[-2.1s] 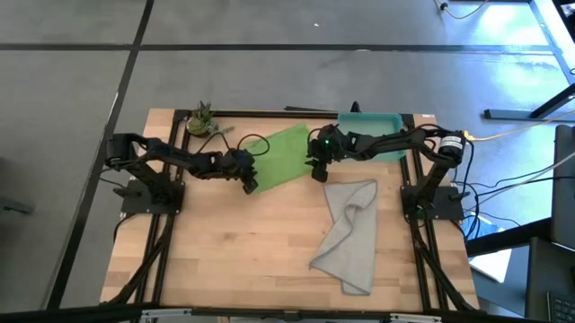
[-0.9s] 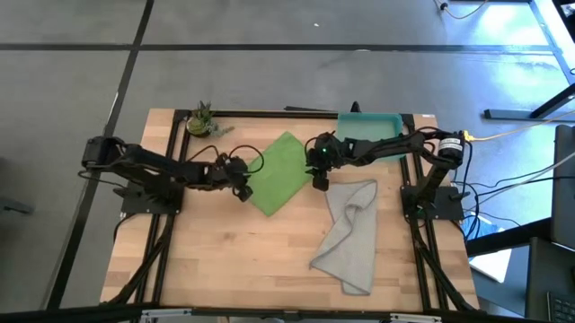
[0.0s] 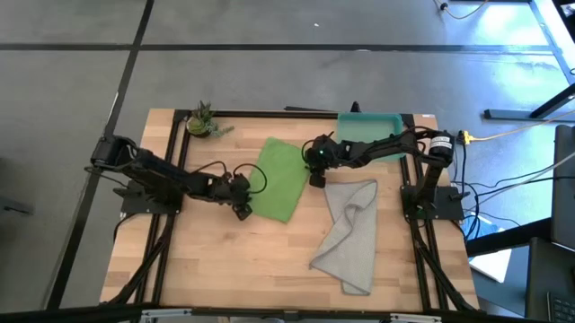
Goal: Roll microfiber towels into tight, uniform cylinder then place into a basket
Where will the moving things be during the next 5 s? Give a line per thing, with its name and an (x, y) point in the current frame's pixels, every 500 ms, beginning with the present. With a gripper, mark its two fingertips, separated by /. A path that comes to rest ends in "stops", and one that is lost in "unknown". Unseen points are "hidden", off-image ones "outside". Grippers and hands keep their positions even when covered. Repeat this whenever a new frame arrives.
robot's right gripper: (305, 167)/(306, 160) (301, 171)/(301, 165) (296, 188)/(296, 181) (295, 182)/(296, 176) (296, 202)/(294, 195) (295, 224)/(291, 218) (295, 225)/(291, 219) (295, 224)/(290, 215) (292, 221)/(290, 217) (284, 204)/(284, 204) (281, 173)/(281, 173)

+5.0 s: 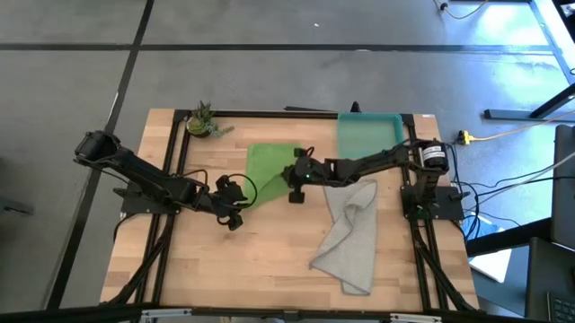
green microfiber towel: (270, 171) (272, 161) (273, 160) (273, 160) (273, 160) (272, 169) (266, 185) stops
robot's right gripper: (281, 173)/(281, 173) (293, 154)/(293, 154) (295, 158)/(295, 157) (294, 159)/(298, 152) (292, 167)/(296, 159) (292, 182)/(295, 174) (286, 193)/(288, 184) (283, 192)/(283, 183) (288, 194)/(289, 185) stops

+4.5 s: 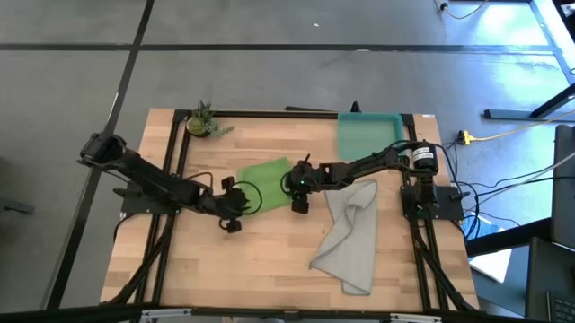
robot's left gripper: (250, 202)/(251, 207) (250, 205)/(251, 211) (249, 207)/(250, 214) (248, 207)/(248, 214) (248, 210)/(248, 210) (250, 204)/(250, 204) (247, 187)/(247, 187) stops

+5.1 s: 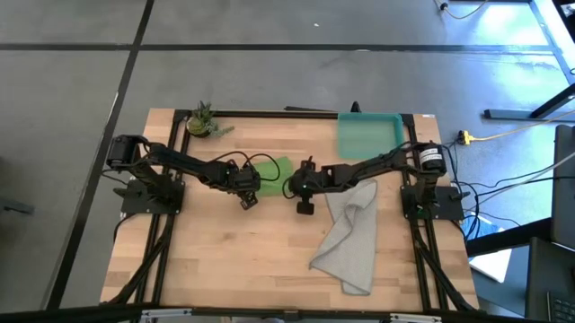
robot's right gripper: (293, 189)/(293, 189) (286, 178)/(286, 178) (287, 172)/(287, 172) (289, 173)/(289, 173) (289, 175)/(289, 172) stops

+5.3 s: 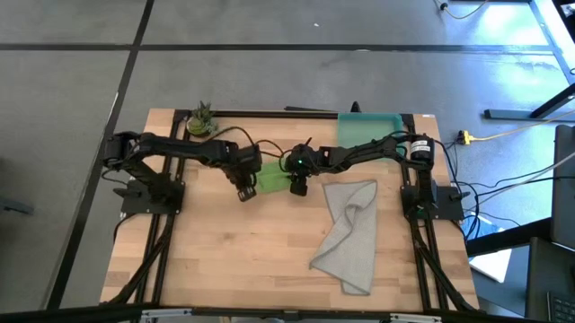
robot's right gripper: (288, 177)/(290, 169) (288, 177)/(290, 169) (288, 177)/(290, 169) (287, 181)/(289, 171) (291, 181)/(292, 170) (290, 191)/(290, 179) (289, 191)/(288, 178) (290, 198)/(287, 186) (289, 189)/(288, 182) (291, 182)/(291, 182) (291, 183)/(291, 183)

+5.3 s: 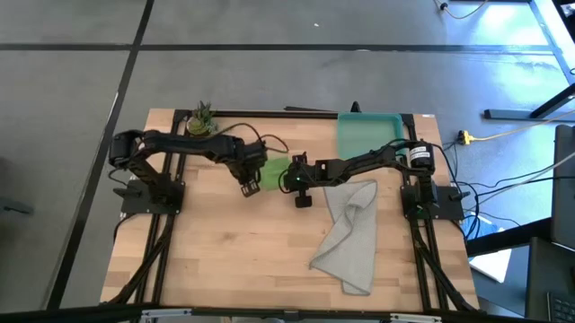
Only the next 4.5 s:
robot's left gripper: (250, 180)/(250, 180) (248, 169)/(248, 169) (250, 167)/(250, 167) (248, 166)/(248, 166) (253, 167)/(253, 167) stops
robot's right gripper: (291, 183)/(291, 183) (291, 183)/(291, 183) (291, 184)/(291, 183) (291, 185)/(291, 184) (291, 187)/(291, 186) (291, 172)/(291, 172) (292, 173)/(292, 173) (294, 165)/(294, 165) stops

